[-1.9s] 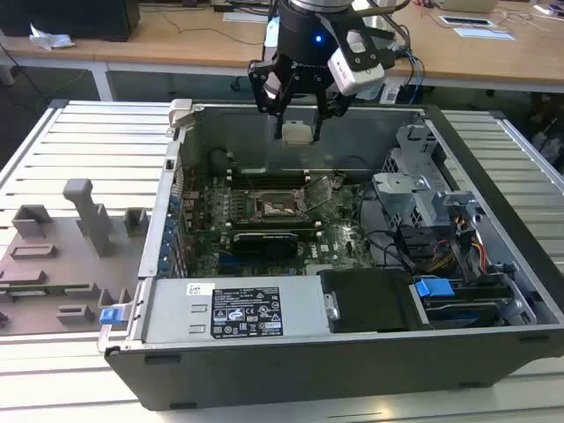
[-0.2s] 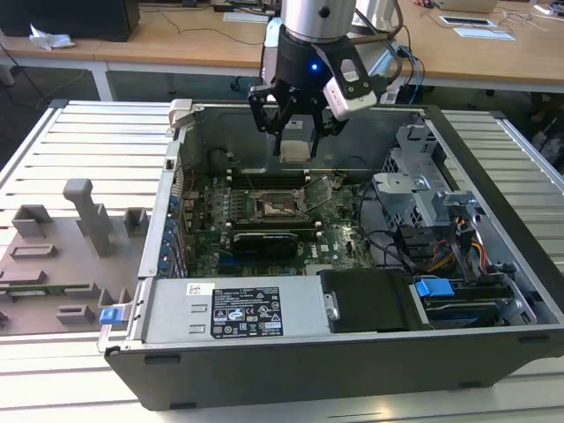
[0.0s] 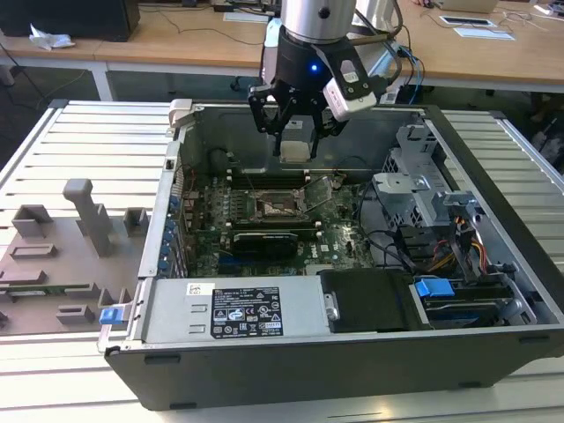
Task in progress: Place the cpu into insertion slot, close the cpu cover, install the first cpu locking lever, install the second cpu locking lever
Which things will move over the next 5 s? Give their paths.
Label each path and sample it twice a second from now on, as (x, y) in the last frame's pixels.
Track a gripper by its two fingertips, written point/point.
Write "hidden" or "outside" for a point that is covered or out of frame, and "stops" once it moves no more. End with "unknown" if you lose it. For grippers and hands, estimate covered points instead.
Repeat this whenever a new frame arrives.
square silver cpu: (295, 152) (294, 155) (294, 161) (293, 165) (291, 169) (290, 172) (289, 176) (287, 179) stops
gripper: (309, 156)/(279, 155) (308, 159)/(279, 158) (308, 165)/(278, 164) (307, 168)/(278, 167) (305, 169)/(277, 168) (304, 173)/(277, 172) (303, 179)/(276, 178) (299, 181)/(273, 180) (298, 184)/(272, 184) stops

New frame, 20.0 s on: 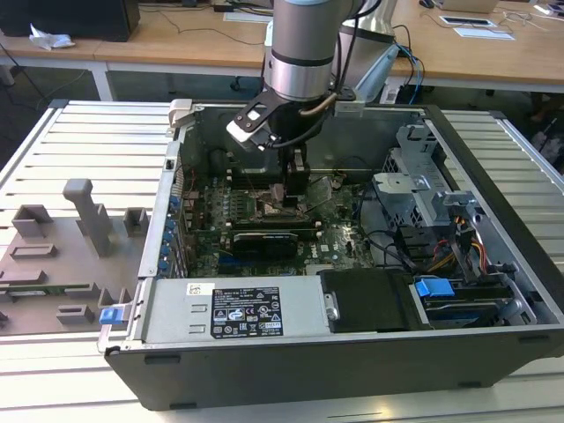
square silver cpu: (285, 193) (285, 193) (286, 192) (287, 191) (287, 185) (283, 189) (280, 195) (280, 197) (279, 200) stops
gripper: (289, 205)/(286, 187) (288, 205)/(286, 187) (293, 205)/(290, 187) (292, 203)/(290, 185) (291, 197)/(289, 180) (290, 198)/(288, 181) (283, 205)/(281, 188) (281, 210)/(279, 193) (281, 212)/(279, 195) stops

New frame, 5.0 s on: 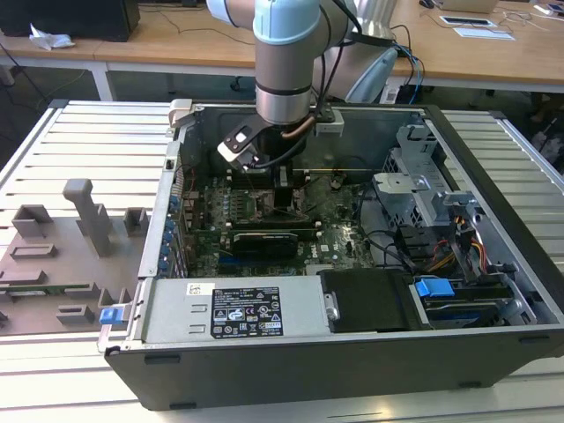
gripper: (280, 214)/(279, 197) (280, 215)/(279, 198) (280, 216)/(279, 196) (280, 216)/(278, 196) (280, 213)/(278, 193) (279, 208)/(278, 196) (274, 204)/(274, 201) (272, 203)/(272, 203) (280, 205)/(280, 205) (282, 198)/(282, 198) (282, 193)/(282, 193)

